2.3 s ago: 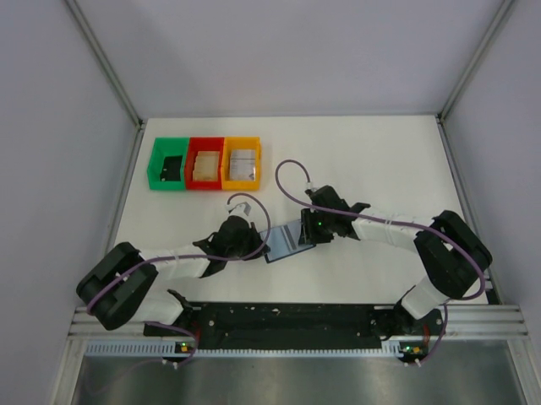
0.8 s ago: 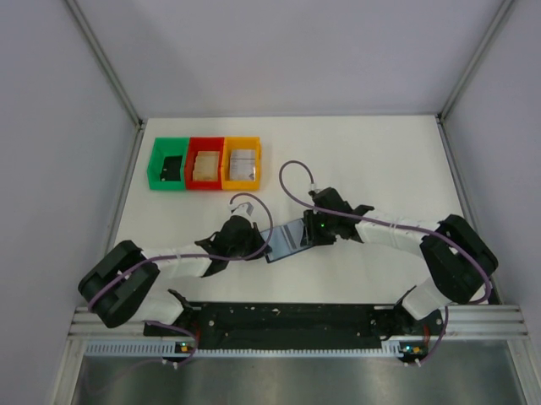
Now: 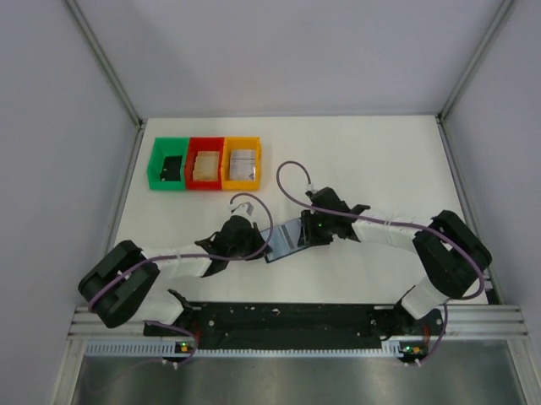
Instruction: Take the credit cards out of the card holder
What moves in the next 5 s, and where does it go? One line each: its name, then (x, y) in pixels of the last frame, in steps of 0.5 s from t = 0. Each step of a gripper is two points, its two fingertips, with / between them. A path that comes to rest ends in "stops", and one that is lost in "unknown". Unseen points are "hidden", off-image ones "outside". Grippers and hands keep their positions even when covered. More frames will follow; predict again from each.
silver credit card: (292, 235) (290, 234) (282, 237) (276, 242) (276, 242) (276, 242) (277, 242) stops
robot's left gripper: (272, 249)/(272, 249) (272, 249)/(272, 249) (271, 250)/(271, 250) (259, 243)/(260, 243) (269, 244)/(269, 244) (271, 242)/(271, 242) (269, 242)/(269, 242) (265, 243)/(265, 243) (272, 234)/(272, 234) (272, 241)/(272, 241) (269, 242)/(269, 242)
robot's right gripper: (299, 245)/(305, 245) (297, 242)/(299, 242) (277, 242)/(282, 241) (277, 249)/(282, 248) (278, 235)/(284, 234) (276, 237)/(281, 237) (280, 236)/(280, 236) (285, 236)/(285, 236) stops

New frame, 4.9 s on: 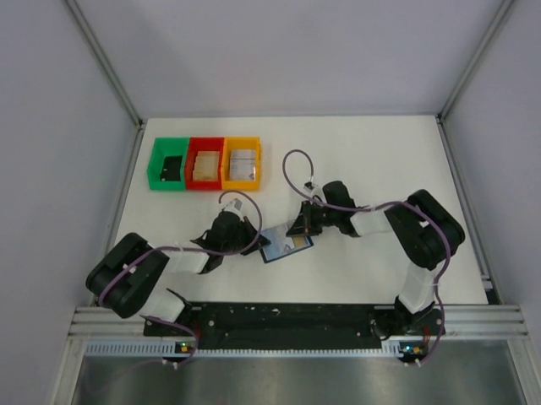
silver credit card: (278, 239) (287, 236) (295, 232) (292, 235) (288, 238) (288, 238) (269, 213) (253, 190) (246, 176) (242, 168) (242, 169)
robot's left gripper: (269, 242)/(269, 242) (266, 242)/(266, 242) (257, 223)/(270, 224) (276, 212)/(283, 222) (285, 218)/(286, 226) (286, 226)/(286, 229) (278, 218)/(278, 218) (234, 163)/(234, 163) (235, 148)/(235, 148) (241, 159)/(241, 159) (235, 163)/(244, 163)
robot's right gripper: (287, 234)/(287, 234) (300, 228)/(300, 228) (301, 228)/(301, 228) (292, 235)/(292, 235) (287, 235)/(287, 235) (286, 235)/(286, 235) (286, 234)/(292, 227) (292, 234)/(305, 222) (292, 233)/(305, 221) stops

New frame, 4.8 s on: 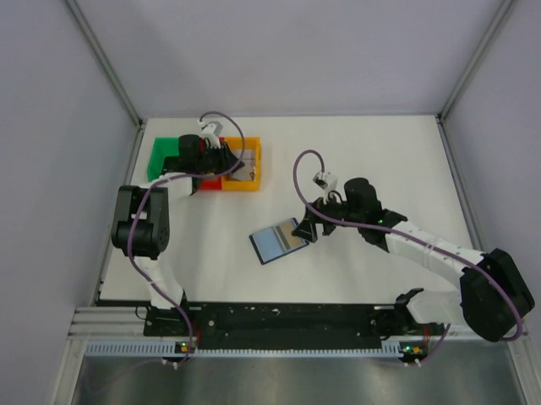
robot's left gripper: (239, 163)/(244, 163) (227, 143)/(243, 145) (253, 205)/(264, 207) (267, 235)/(271, 235) (266, 245)/(266, 245) (266, 246)/(266, 246) (269, 249)/(269, 249) (268, 249)/(268, 249) (268, 250)/(268, 250) (269, 251)/(269, 251) (261, 248)/(261, 248)
robot's right gripper: (292, 232)/(306, 220) (298, 232)/(314, 220) (296, 236)/(312, 228) (289, 237)/(302, 233) (289, 239)/(300, 236) (289, 242)/(298, 239) (288, 242)/(295, 240) (290, 238)/(298, 236) (290, 241)/(298, 239) stops

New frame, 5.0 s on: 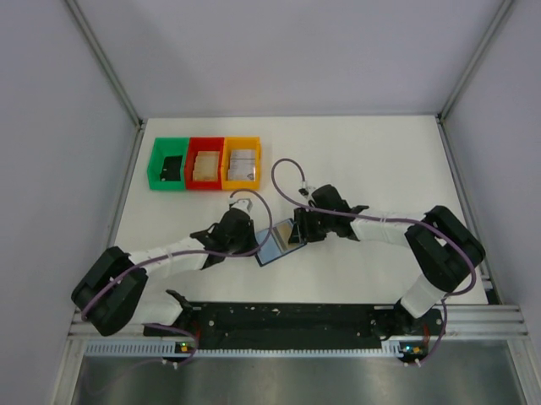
robot's right gripper: (290, 242)/(298, 241) (291, 244)/(299, 243) (292, 244)/(297, 243) (285, 239)/(288, 239) (283, 235)/(283, 235) (288, 237)/(296, 235) (295, 242)/(304, 240) (294, 240)/(303, 239) (295, 240)/(303, 239) (292, 240)/(297, 239) (295, 238)/(302, 237)

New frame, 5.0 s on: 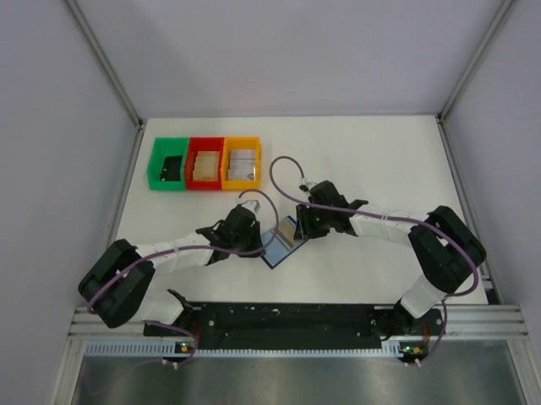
gold credit card: (288, 234) (287, 234) (286, 234) (282, 234) (275, 241) (273, 243) (273, 244) (275, 246) (278, 246) stops
robot's left gripper: (265, 252)/(265, 252) (265, 252)/(265, 252) (265, 252)/(265, 252) (265, 252)/(265, 252) (265, 252)/(265, 252) (254, 244)/(256, 244) (260, 247)/(260, 247) (260, 247)/(260, 247) (264, 248)/(264, 248) (268, 243)/(270, 243) (268, 241)/(268, 241)
robot's right gripper: (295, 238)/(302, 236) (294, 238)/(301, 236) (292, 239)/(296, 238) (288, 234)/(289, 234) (275, 239)/(276, 239) (277, 238)/(280, 237) (275, 240)/(279, 239) (277, 243)/(277, 243) (287, 242)/(287, 242) stops

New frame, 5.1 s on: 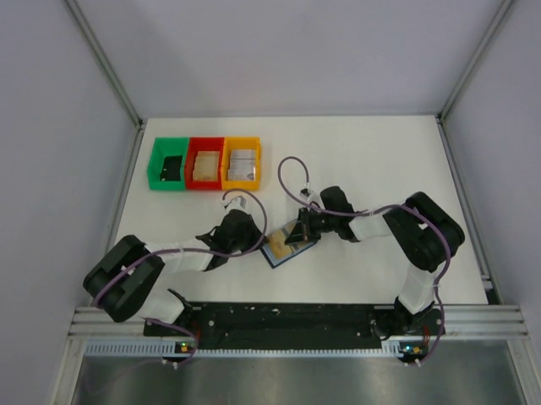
gold credit card: (280, 244) (281, 242) (282, 242) (283, 242) (285, 242) (285, 241) (287, 239) (289, 237) (292, 235) (298, 230) (301, 227)
robot's left gripper: (269, 240)/(269, 240) (266, 240)/(266, 240) (267, 241)/(267, 241) (273, 236)/(273, 236) (275, 240)/(275, 240) (274, 242)/(274, 242) (272, 243)/(272, 243) (272, 243)/(272, 243) (272, 244)/(272, 244) (266, 241)/(271, 242) (258, 213)/(275, 221)
robot's right gripper: (285, 243)/(285, 243) (288, 240)/(288, 240) (290, 239)/(290, 239) (290, 239)/(290, 239) (290, 238)/(290, 238) (289, 236)/(289, 236) (294, 232)/(294, 232) (292, 233)/(293, 234) (294, 233)/(294, 233) (304, 225)/(304, 225) (309, 217)/(309, 217)

